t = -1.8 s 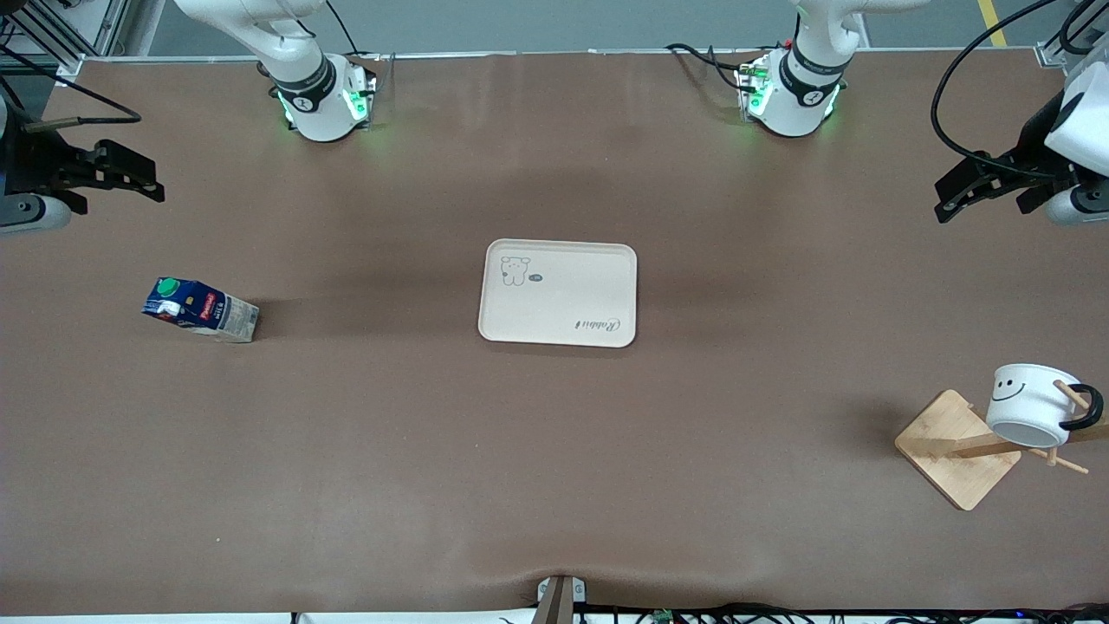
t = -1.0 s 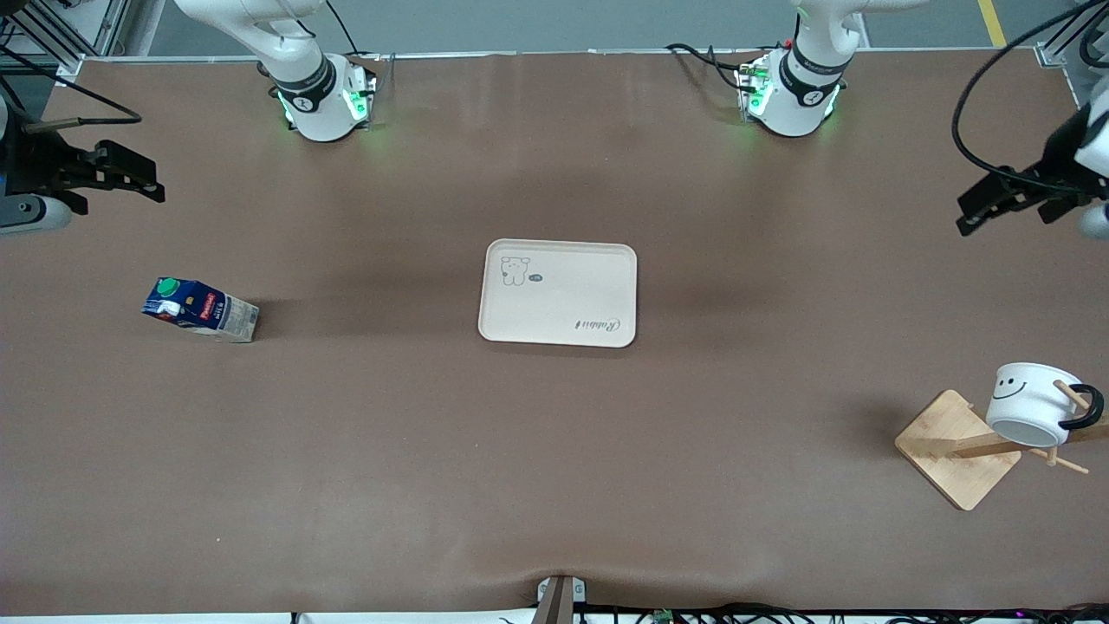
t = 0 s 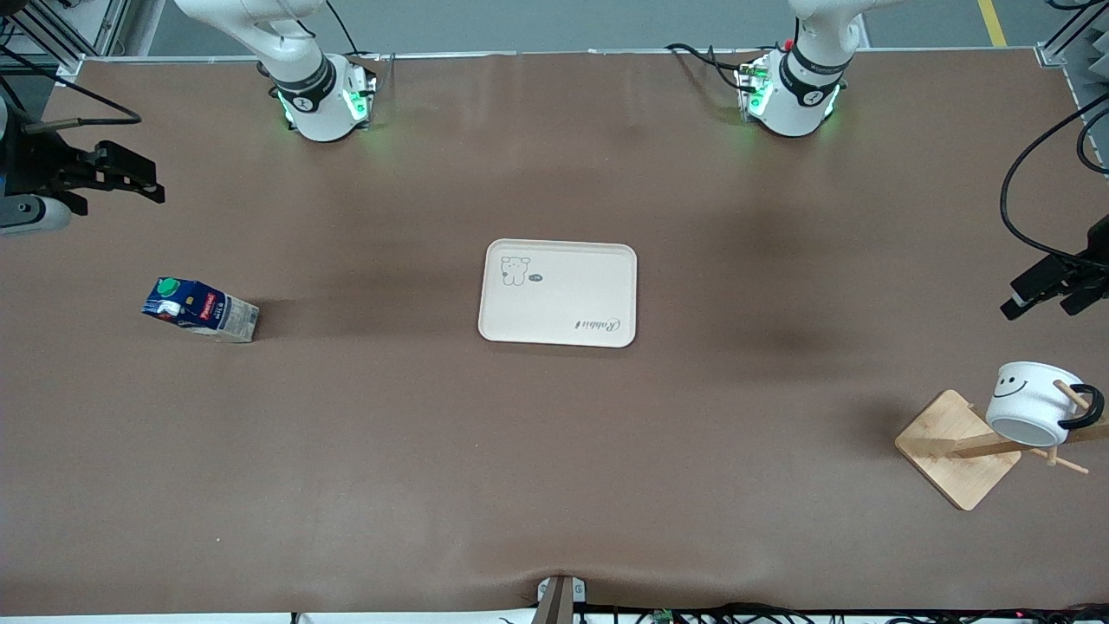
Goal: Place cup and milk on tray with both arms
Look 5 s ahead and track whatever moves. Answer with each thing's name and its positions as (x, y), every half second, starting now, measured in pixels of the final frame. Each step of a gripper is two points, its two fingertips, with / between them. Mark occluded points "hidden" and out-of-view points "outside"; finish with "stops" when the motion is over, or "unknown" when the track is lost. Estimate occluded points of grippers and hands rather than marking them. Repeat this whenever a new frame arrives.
white smiley mug: (1038, 404) (1038, 404) (1040, 407) (1041, 415) (1042, 423) (1043, 428) (1030, 413) (1024, 393) (1018, 389) (1011, 384) (999, 374)
robot's left gripper: (1009, 315)/(1064, 310) (1012, 341)/(1061, 352) (1005, 372)/(1053, 386) (1003, 392)/(1032, 402) (1002, 396)/(1008, 399) (1002, 395)/(1008, 398) (997, 380)/(1002, 382) (993, 363)/(997, 364) (1008, 361)/(1013, 362) (995, 356)/(1000, 357) (978, 344)/(984, 345)
robot's right gripper: (89, 208)/(161, 196) (91, 209)/(162, 197) (92, 211)/(163, 199) (98, 216)/(168, 204) (98, 216)/(168, 205) (96, 216)/(165, 205) (95, 216)/(165, 205) (97, 218)/(166, 207) (100, 222)/(169, 211) (109, 233)/(175, 222) (104, 234)/(172, 224)

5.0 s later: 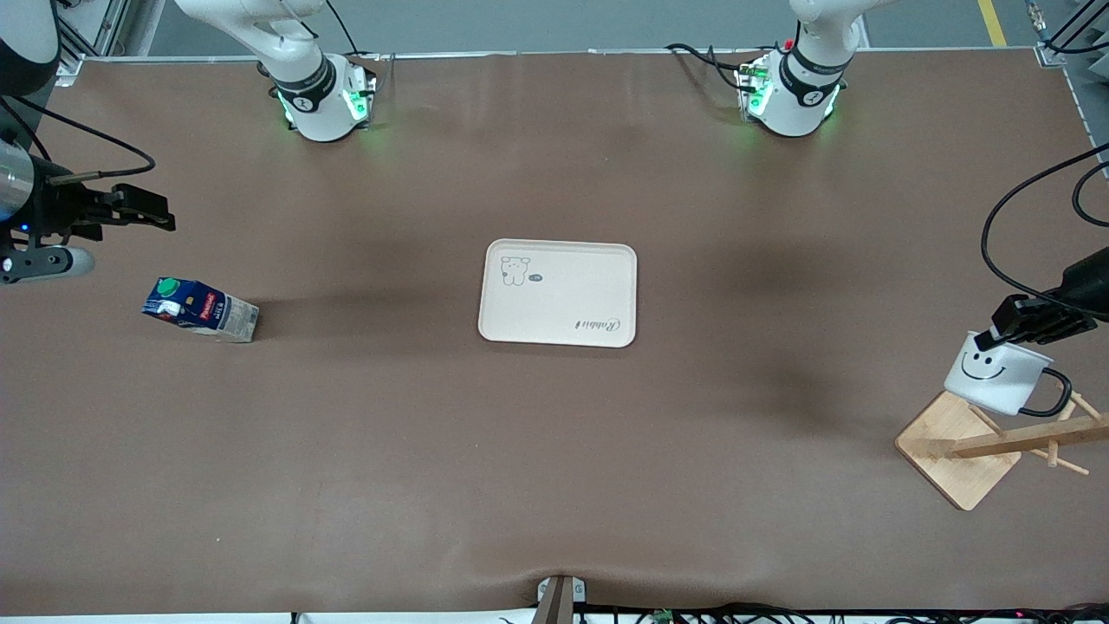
white smiley mug: (1002, 374) (946, 361) (865, 344) (781, 326) (710, 306) (653, 288) (624, 274) (615, 267) stops
blue and white milk carton: (203, 310) (203, 310) (203, 310) (203, 310) (203, 310) (202, 309) (211, 305) (254, 297) (323, 288) (393, 280) (475, 280)
robot's left gripper: (979, 345)/(985, 346) (927, 331)/(933, 331) (842, 318)/(848, 317) (760, 306)/(766, 305) (685, 291)/(690, 289) (626, 277)/(631, 274) (600, 271)/(605, 268) (592, 269)/(596, 266) (589, 269)/(596, 264) (585, 299)/(620, 275) (710, 344)/(758, 318)
robot's right gripper: (104, 233)/(171, 224) (109, 257)/(176, 250) (109, 266)/(175, 261) (114, 283)/(174, 281) (126, 293)/(180, 294) (143, 297)/(193, 298) (160, 293)/(194, 293) (185, 282)/(215, 280) (238, 277)/(268, 277) (347, 260)/(377, 266) (456, 252)/(485, 260)

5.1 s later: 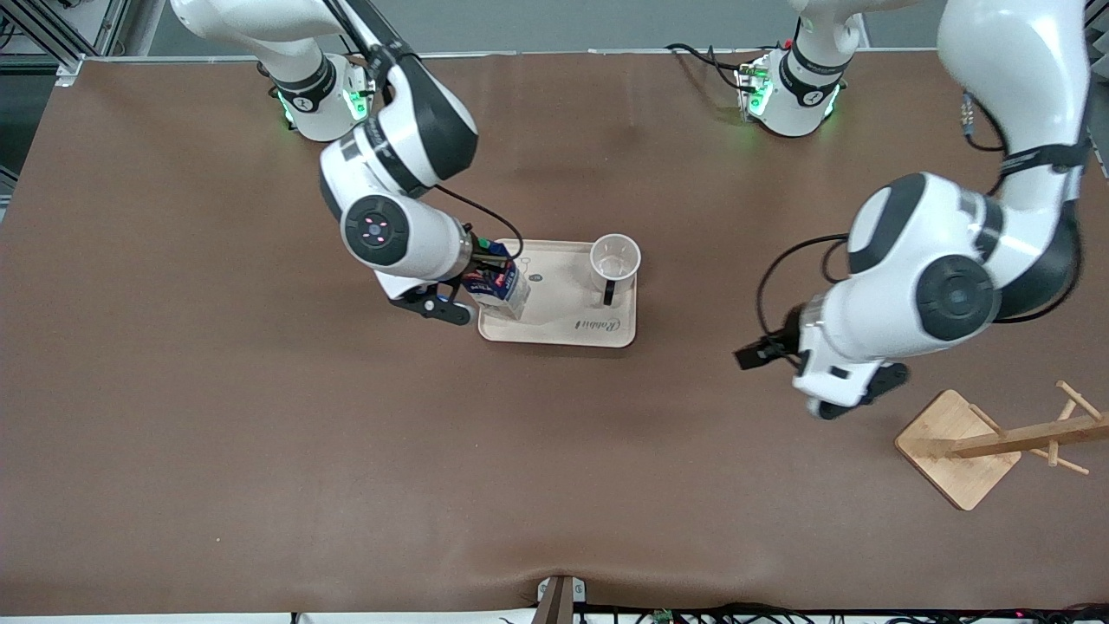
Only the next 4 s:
blue and white milk carton: (496, 281) (521, 283) stops
robot's left gripper: (744, 352)/(795, 328) (855, 340)/(915, 320) (912, 274)/(983, 259) (955, 231)/(1030, 220) (969, 194)/(1044, 184) (962, 194)/(1037, 186) (955, 194)/(1028, 187) (924, 194)/(995, 186) (919, 197)/(991, 187)
robot's right gripper: (468, 255)/(496, 263) (497, 259)/(523, 265) (462, 245)/(513, 259) (392, 236)/(448, 254) (264, 207)/(324, 235) (158, 219)/(227, 229) (94, 218)/(162, 218) (87, 212)/(155, 205) (78, 212)/(145, 206)

